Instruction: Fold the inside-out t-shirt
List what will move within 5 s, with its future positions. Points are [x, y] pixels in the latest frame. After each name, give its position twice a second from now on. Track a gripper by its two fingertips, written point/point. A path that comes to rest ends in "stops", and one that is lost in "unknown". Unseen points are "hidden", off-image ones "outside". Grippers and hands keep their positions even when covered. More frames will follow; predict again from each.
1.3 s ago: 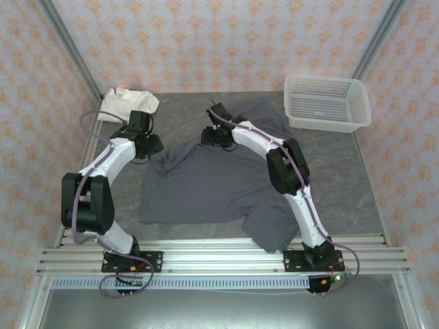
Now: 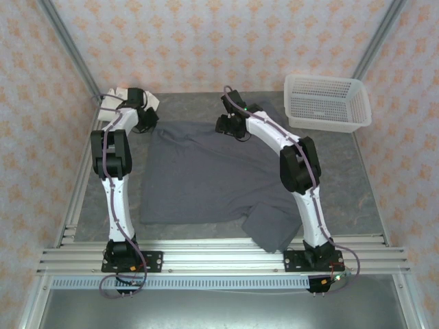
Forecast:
dark gray t-shirt: [225, 173] [224, 170] [223, 168] [222, 166] stops
robot's left gripper: [153, 122]/[153, 122] [148, 111]/[153, 107] [168, 144]/[168, 144] [162, 154]/[162, 154] [154, 148]/[157, 144] [138, 178]/[151, 168] [130, 190]/[150, 175] [131, 211]/[142, 201] [138, 205]/[138, 205] [130, 211]/[130, 211] [129, 200]/[129, 200]
robot's right gripper: [220, 129]/[231, 132] [246, 126]/[257, 131] [275, 160]/[275, 160] [265, 143]/[265, 143] [269, 149]/[269, 149] [295, 196]/[304, 206] [295, 205]/[295, 205] [292, 198]/[292, 198] [292, 195]/[292, 195] [300, 205]/[300, 205] [301, 188]/[301, 188]

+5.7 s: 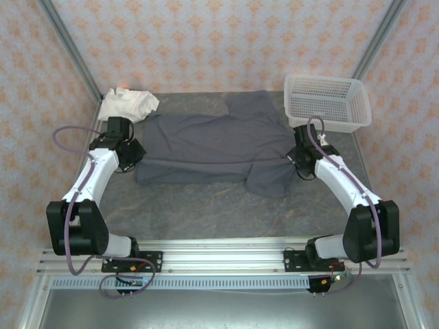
dark gray t-shirt: [223, 146] [223, 146] [223, 145] [223, 145] [223, 145] [223, 145] [223, 143] [223, 143] [223, 145] [221, 157] [219, 174]
robot's left gripper: [137, 158]/[137, 158] [137, 165]/[137, 165] [138, 166]/[139, 164] [124, 148]/[138, 138] [161, 167]/[179, 163] [162, 171]/[180, 167] [162, 177]/[180, 172] [168, 170]/[168, 170] [166, 154]/[166, 154] [160, 173]/[160, 173] [155, 189]/[157, 188]
robot's right gripper: [299, 160]/[299, 160] [297, 152]/[297, 152] [289, 153]/[289, 153] [293, 142]/[300, 149] [277, 181]/[285, 187] [276, 175]/[276, 175] [267, 118]/[267, 118] [276, 124]/[276, 124] [279, 160]/[279, 160] [281, 176]/[281, 176] [286, 192]/[286, 192]

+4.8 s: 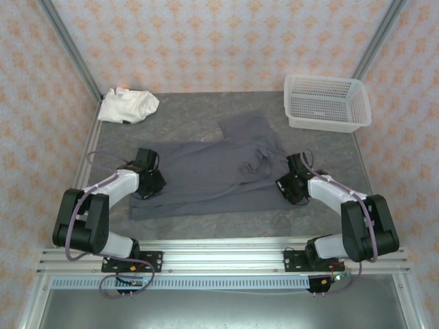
dark gray t-shirt: [218, 173] [220, 175] [220, 175] [220, 175] [220, 175] [220, 176] [220, 176] [220, 177] [220, 180] [220, 184] [221, 187]
robot's left gripper: [157, 188]/[157, 188] [147, 154]/[162, 147] [147, 156]/[164, 150] [147, 156]/[164, 150] [135, 148]/[154, 138] [138, 146]/[151, 139] [136, 148]/[143, 145] [137, 147]/[137, 147] [132, 143]/[132, 143] [129, 169]/[129, 169] [126, 177]/[126, 177]
robot's right gripper: [283, 191]/[283, 191] [283, 130]/[286, 132] [270, 131]/[277, 132] [268, 134]/[274, 135] [273, 135]/[273, 135] [274, 133]/[274, 133] [273, 129]/[273, 129] [284, 136]/[284, 136] [286, 130]/[286, 130] [292, 152]/[292, 152] [295, 167]/[295, 167]

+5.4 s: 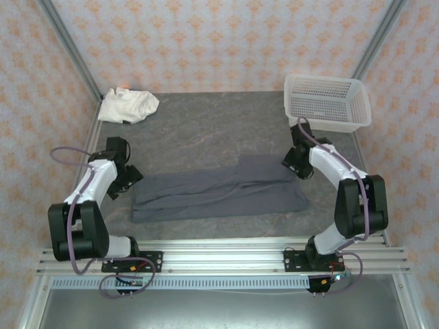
robot's left gripper: [118, 193]/[134, 181] [115, 172]/[136, 156] [119, 176]/[140, 161] [119, 176]/[140, 161] [120, 178]/[141, 163] [121, 178]/[142, 163] [121, 178]/[142, 163] [123, 177]/[143, 163] [124, 178]/[144, 163] [124, 180]/[145, 165] [159, 186]/[159, 186]
robot's right gripper: [289, 165]/[298, 172] [280, 141]/[293, 147] [276, 150]/[287, 152] [278, 149]/[279, 149] [245, 146]/[254, 146] [242, 153]/[246, 153] [254, 157]/[254, 157] [260, 196]/[273, 203] [266, 168]/[280, 177] [286, 196]/[294, 201] [274, 170]/[274, 170]

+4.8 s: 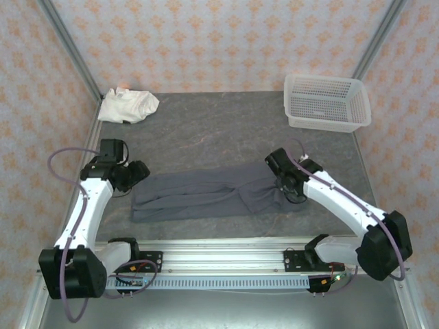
dark gray t-shirt: [221, 192] [221, 192] [221, 192] [213, 190] [198, 185] [204, 180] [209, 175] [208, 175] [209, 175] [211, 175] [211, 171]
robot's left gripper: [134, 181]/[145, 173] [161, 192]/[161, 192] [164, 181]/[164, 181] [162, 185]/[162, 185] [157, 195]/[157, 195] [161, 169]/[161, 169] [187, 131]/[187, 131] [205, 118]/[205, 118] [166, 127]/[166, 127] [185, 129]/[185, 129] [208, 119]/[208, 119]
robot's right gripper: [286, 183]/[295, 190] [272, 176]/[272, 176] [271, 179]/[271, 179] [259, 166]/[259, 166] [243, 147]/[243, 147] [258, 164]/[258, 164] [243, 190]/[243, 190] [230, 193]/[230, 193] [246, 193]/[246, 193] [245, 201]/[245, 201] [231, 203]/[231, 203]

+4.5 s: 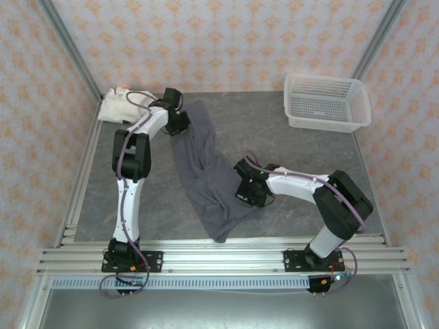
dark gray t-shirt: [211, 175] [211, 171] [212, 167] [212, 167] [212, 167] [209, 165] [209, 165] [210, 164] [209, 166] [208, 172] [208, 170]
robot's left gripper: [185, 130]/[185, 130] [208, 119]/[208, 119] [169, 122]/[179, 114] [162, 213]/[180, 199] [172, 217]/[188, 204] [175, 212]/[190, 201] [177, 212]/[184, 207] [185, 202]/[191, 197] [185, 205]/[185, 205] [181, 208]/[181, 208] [178, 213]/[178, 213]
robot's right gripper: [245, 200]/[245, 200] [231, 203]/[231, 203] [241, 191]/[251, 196] [243, 207]/[251, 211] [236, 205]/[244, 209] [223, 203]/[229, 206] [224, 204]/[228, 206] [224, 204]/[228, 206] [227, 203]/[230, 205] [232, 206]/[232, 206] [232, 208]/[232, 208]

